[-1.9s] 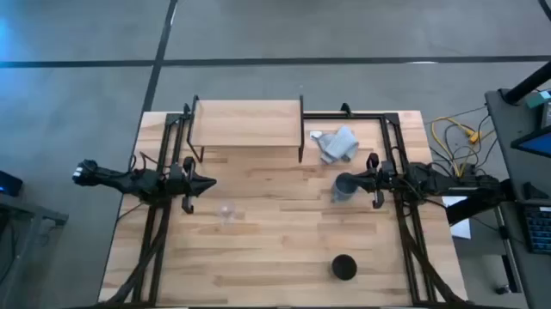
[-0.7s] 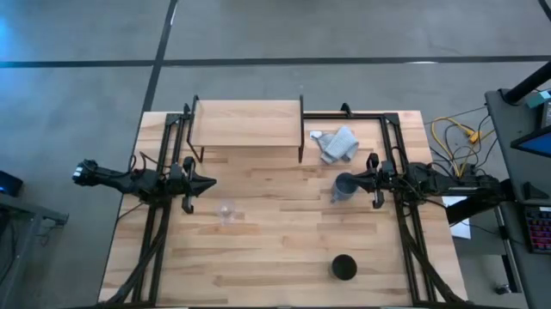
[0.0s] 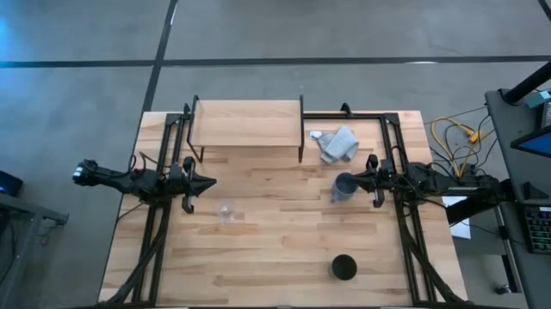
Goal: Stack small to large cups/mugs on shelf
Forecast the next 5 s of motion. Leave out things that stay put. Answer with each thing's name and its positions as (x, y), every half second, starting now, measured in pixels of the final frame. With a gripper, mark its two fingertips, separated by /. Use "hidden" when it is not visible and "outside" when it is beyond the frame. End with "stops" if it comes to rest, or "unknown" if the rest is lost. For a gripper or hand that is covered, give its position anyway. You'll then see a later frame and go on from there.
black cup: (343, 267) (343, 267) (343, 267) (343, 267) (343, 267) (343, 267) (343, 267) (338, 271) (338, 271) (337, 272) (333, 271)
robot's left gripper: (217, 183)/(217, 183) (216, 176)/(216, 176) (208, 167)/(208, 167) (213, 156)/(213, 156) (217, 147)/(217, 147) (215, 146)/(215, 146) stops
robot's right gripper: (348, 178)/(348, 178) (357, 171)/(357, 171) (355, 174)/(355, 174) (337, 186)/(337, 186) (334, 202)/(334, 196) (343, 249)/(344, 241) (359, 253)/(362, 247) (347, 261)/(350, 256) (347, 263)/(350, 258) (346, 266)/(349, 260) (342, 268)/(345, 263)

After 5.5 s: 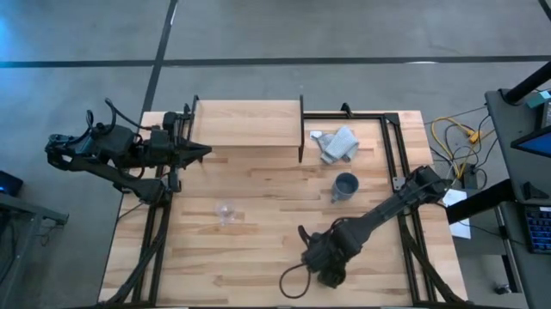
black cup: (328, 270) (282, 173) (283, 113) (286, 114) (291, 113) stops
robot's left gripper: (212, 148)/(212, 148) (213, 143)/(213, 143) (224, 119)/(224, 119) (269, 101)/(269, 101) (282, 109)/(282, 109) (280, 115)/(280, 115) (281, 114)/(281, 114) (278, 111)/(278, 111) (267, 106)/(267, 106) (256, 101)/(256, 101) (255, 100)/(255, 100)
robot's right gripper: (335, 264)/(335, 263) (300, 162)/(300, 162) (300, 105)/(300, 105) (298, 104)/(298, 104) (297, 98)/(297, 98) (290, 102)/(290, 102) (287, 103)/(289, 99) (286, 101)/(288, 97) (283, 97)/(285, 93) (285, 98)/(286, 97) (286, 102)/(286, 102)

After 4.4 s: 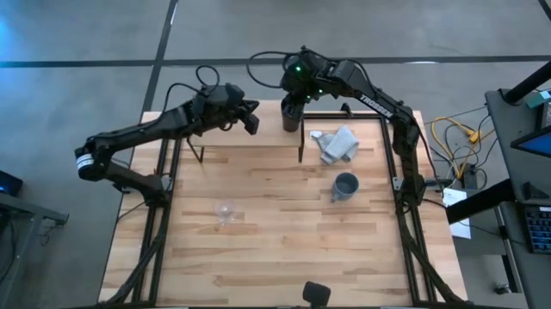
blue-gray mug: (344, 187) (344, 187) (344, 187) (344, 187) (344, 187) (344, 187) (344, 187) (344, 187) (344, 187) (340, 186) (314, 186)
robot's left gripper: (257, 102)/(257, 102) (255, 100)/(255, 100) (255, 100)/(255, 100) (255, 100)/(256, 100) (254, 104)/(254, 104) (254, 106)/(254, 106) (260, 117)/(260, 117) stops
robot's right gripper: (285, 100)/(286, 98) (287, 100)/(287, 100) (282, 105)/(282, 105) (276, 106)/(276, 106) (284, 112)/(284, 112) (311, 140)/(312, 136) (322, 169)/(326, 166) (341, 186)/(346, 184) (332, 188)/(336, 186) (331, 189)/(333, 188) (313, 185)/(313, 185)

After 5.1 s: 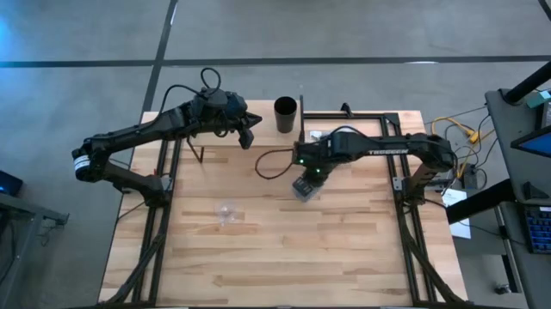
blue-gray mug: (307, 186) (286, 170) (279, 173) (296, 204) (314, 222) (317, 226) stops
robot's left gripper: (261, 118)/(261, 118) (260, 118)/(260, 118) (257, 128)/(257, 128) (256, 145)/(256, 145) (256, 153)/(256, 153) (265, 164)/(265, 164) (266, 188)/(266, 188) (263, 205)/(263, 205) (262, 210)/(262, 210) (264, 209)/(264, 209) (285, 215)/(285, 215)
robot's right gripper: (306, 182)/(306, 182) (291, 165)/(291, 165) (276, 162)/(276, 162) (278, 181)/(278, 181) (287, 183)/(287, 183) (297, 193)/(298, 191) (306, 207)/(310, 202) (322, 211)/(327, 207) (329, 234)/(334, 232) stops

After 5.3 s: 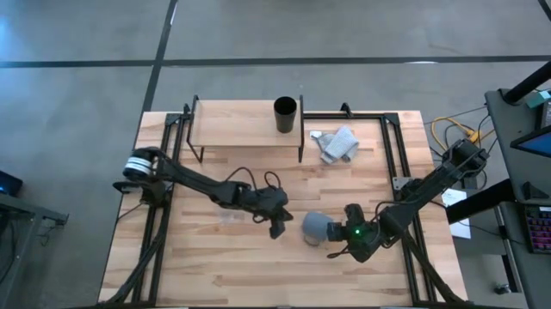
blue-gray mug: (317, 227) (317, 227) (316, 223) (317, 217) (320, 215) stops
robot's left gripper: (293, 218)/(293, 218) (303, 219)/(303, 219) (304, 213)/(304, 213) (304, 215)/(304, 215) (302, 216)/(302, 216) (303, 214)/(303, 214) (305, 203)/(305, 203) (305, 196)/(305, 196) (303, 172)/(303, 172) stops
robot's right gripper: (327, 233)/(330, 233) (326, 229)/(329, 229) (322, 221)/(325, 221) (307, 211)/(310, 211) (312, 214)/(312, 214) (314, 217)/(314, 217) (318, 205)/(319, 205) (325, 187)/(325, 187) (315, 181)/(315, 181) stops

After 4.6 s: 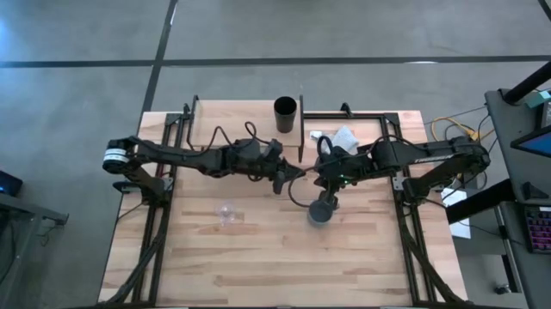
blue-gray mug: (320, 213) (320, 213) (320, 213) (320, 213) (320, 213) hidden hidden hidden (251, 151) (239, 131) (240, 118)
robot's left gripper: (305, 173)/(305, 173) (305, 173)/(305, 173) (305, 174)/(305, 174) (305, 174)/(305, 174) (305, 174)/(305, 174) (302, 174)/(302, 174) (284, 163)/(284, 163) (254, 155)/(254, 155) (235, 152)/(235, 152) (239, 157)/(239, 157) (244, 147)/(244, 147)
robot's right gripper: (314, 183)/(314, 183) (313, 183)/(313, 182) (309, 181)/(309, 181) (306, 182)/(309, 174) (324, 198)/(327, 192) (319, 223)/(321, 217) (315, 222)/(317, 216) (302, 213)/(302, 213) (254, 153)/(254, 153) (245, 132)/(245, 132) (244, 130)/(244, 130)

